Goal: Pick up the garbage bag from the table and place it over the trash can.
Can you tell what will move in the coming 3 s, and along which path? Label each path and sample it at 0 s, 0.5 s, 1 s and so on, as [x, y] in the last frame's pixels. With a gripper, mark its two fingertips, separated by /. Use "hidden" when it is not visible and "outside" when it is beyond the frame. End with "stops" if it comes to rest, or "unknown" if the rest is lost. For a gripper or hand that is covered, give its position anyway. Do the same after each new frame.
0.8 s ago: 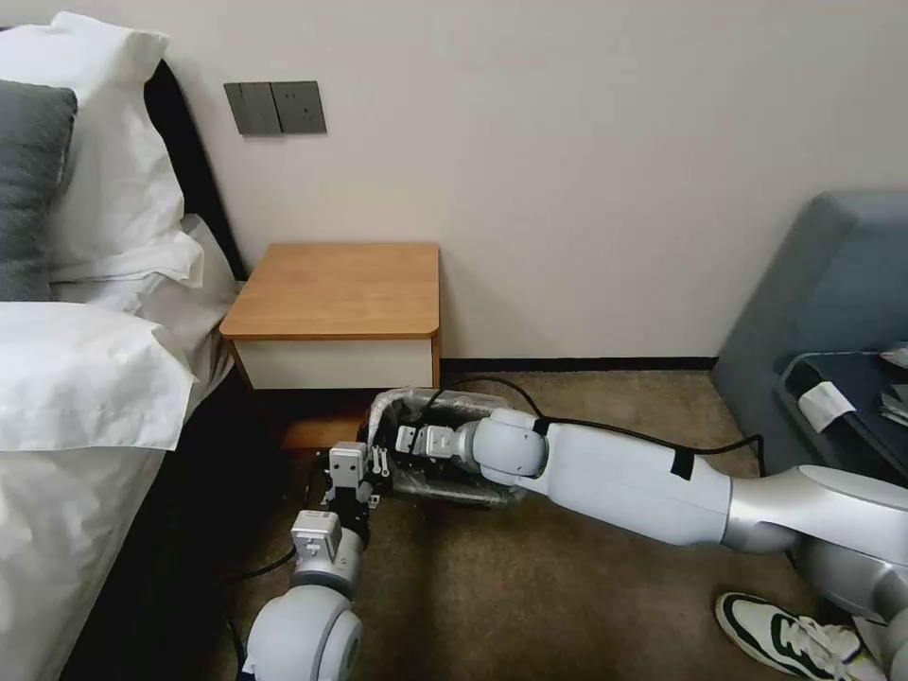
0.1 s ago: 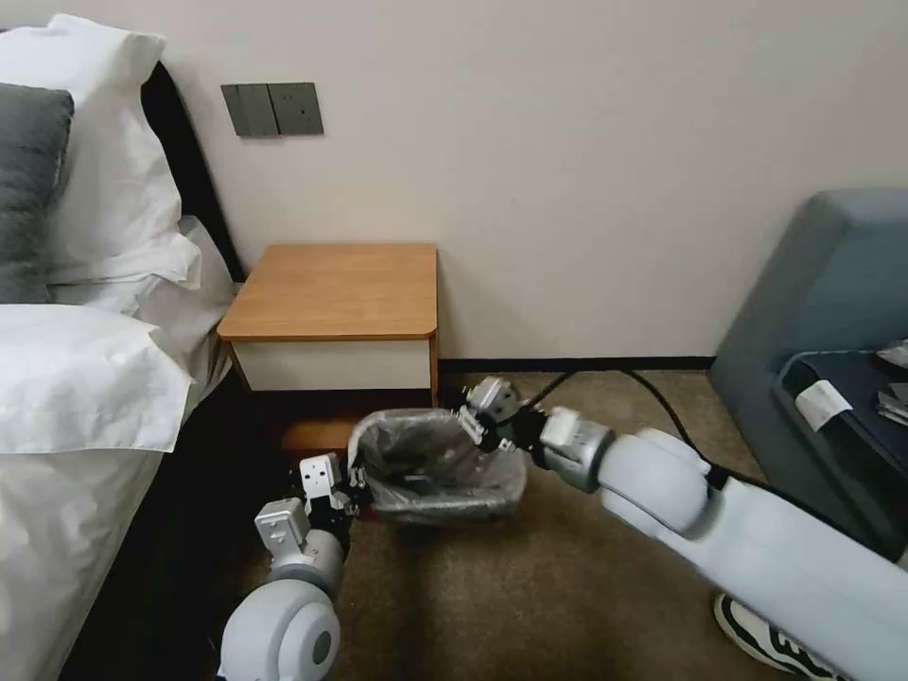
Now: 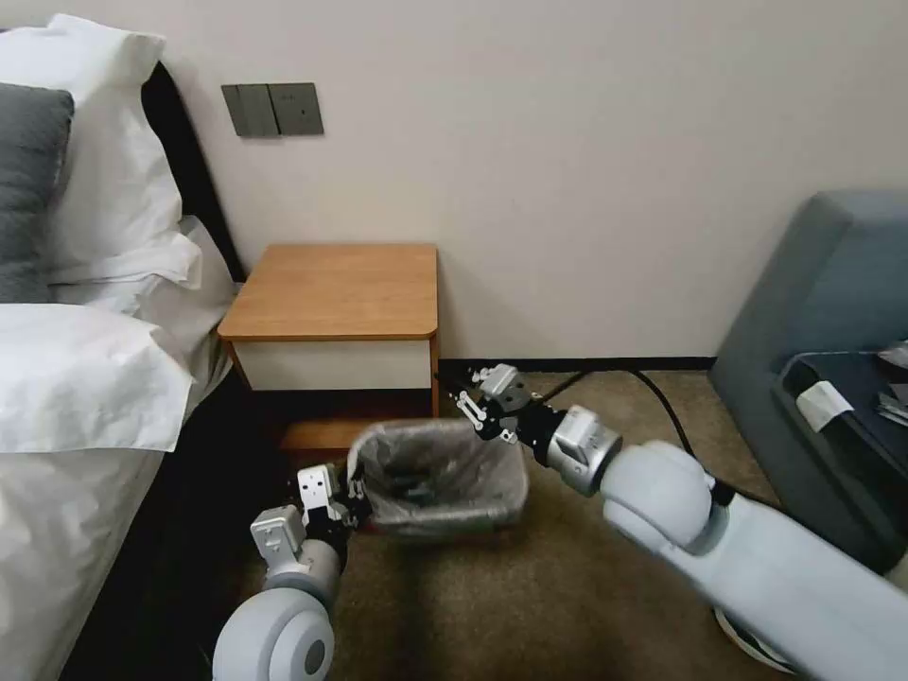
small rectangular trash can: [437, 482] [448, 521] stops
translucent gray garbage bag: [437, 477] [450, 512] [451, 518] [444, 514] stops
robot's left gripper: [357, 465]/[362, 464] [373, 489]/[377, 488] [375, 498]/[379, 497] [358, 508]/[393, 498] [316, 464]/[369, 453] [310, 442]/[373, 444] [308, 442]/[371, 443]
robot's right gripper: [445, 368]/[440, 375] [520, 387]/[484, 415] [516, 403]/[462, 442] [513, 403]/[460, 442] [566, 397]/[504, 415] [637, 440]/[567, 438] [638, 438]/[568, 438]

